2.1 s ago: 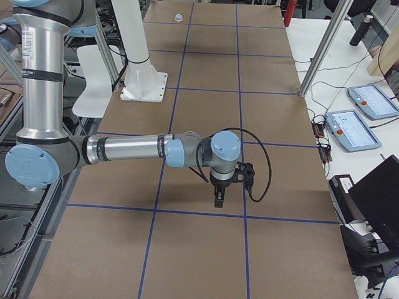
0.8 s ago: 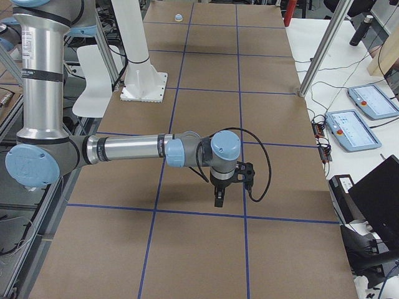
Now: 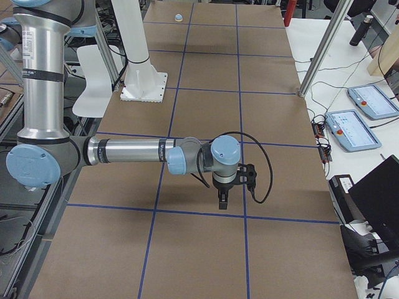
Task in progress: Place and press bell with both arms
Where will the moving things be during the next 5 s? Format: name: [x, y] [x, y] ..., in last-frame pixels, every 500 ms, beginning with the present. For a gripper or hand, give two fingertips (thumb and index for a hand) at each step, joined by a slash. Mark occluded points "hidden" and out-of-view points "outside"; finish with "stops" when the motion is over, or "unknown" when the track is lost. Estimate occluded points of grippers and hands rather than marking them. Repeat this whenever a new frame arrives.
human hand on the right: outside outside outside outside outside [95, 95]/[99, 99] [104, 98]/[106, 103] [106, 97]/[107, 101] [106, 88]/[106, 91] [108, 73]/[108, 74] [111, 58]/[109, 57]
robot's left gripper: outside outside/[202, 2] [194, 3]/[196, 8] [190, 9]/[190, 14] [186, 11]/[186, 16] [184, 14]/[183, 19] [182, 16]/[181, 21] [179, 18]/[178, 22] stops

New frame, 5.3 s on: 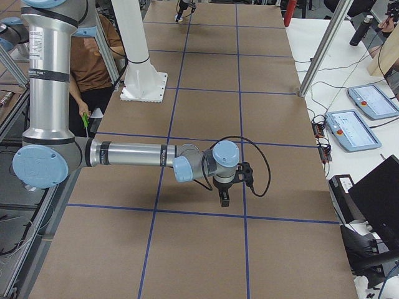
small blue and white bell: [178, 18] [178, 18] [178, 18] [179, 19] [184, 27] [198, 41] [206, 56] [212, 71] [215, 84] [213, 86] [214, 87]
human hand on the right: [112, 49]/[109, 47] [106, 58]/[104, 59] [100, 66]/[98, 70] [100, 71]/[99, 77] [119, 67]/[118, 73] [120, 68]/[118, 73] [118, 74]/[116, 79] [115, 82]/[114, 87] [111, 89]/[110, 94] [108, 90]/[107, 95] [108, 91]/[107, 95]
robot's left gripper: [177, 17]/[175, 22] [177, 18]/[175, 22] [176, 18]/[175, 21] [176, 18]/[174, 21] [181, 27]/[180, 31] [196, 42]/[196, 46] [212, 56]/[213, 62] [216, 72]/[217, 79] [212, 82]/[213, 89] stops

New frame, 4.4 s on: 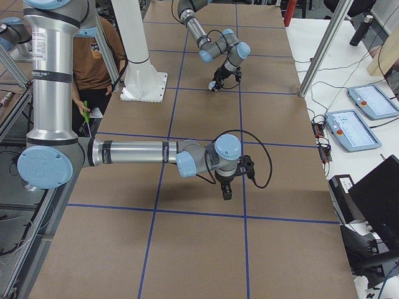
robot's left gripper: [211, 84]/[211, 91] [211, 84]/[212, 92] [219, 77]/[220, 86] [227, 56]/[228, 63] [230, 35]/[229, 40] [231, 22]/[229, 27] [230, 18]/[228, 23] stops
robot's right gripper: [221, 176]/[225, 196] [221, 176]/[226, 195] [225, 170]/[229, 188] [238, 141]/[243, 157] [233, 106]/[234, 118] [218, 88]/[218, 90] [215, 77]/[215, 77] [215, 75]/[215, 75] [217, 80]/[217, 80] [215, 84]/[215, 84] [214, 84]/[214, 84]

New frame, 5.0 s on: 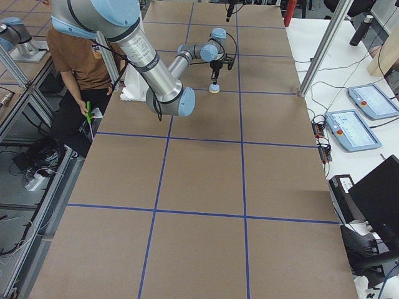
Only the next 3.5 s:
robot's left gripper: [229, 17]/[226, 22] [229, 17]/[226, 22] [228, 17]/[226, 22] [228, 17]/[226, 21] [228, 16]/[225, 21] [227, 9]/[224, 13] [227, 2]/[224, 6] outside/[224, 4]
robot's right gripper: [214, 84]/[214, 84] [213, 85]/[213, 85] [215, 84]/[215, 84] [222, 101]/[222, 101] [231, 136]/[231, 136] [232, 166]/[232, 166] [226, 173]/[229, 186] [224, 171]/[229, 191]

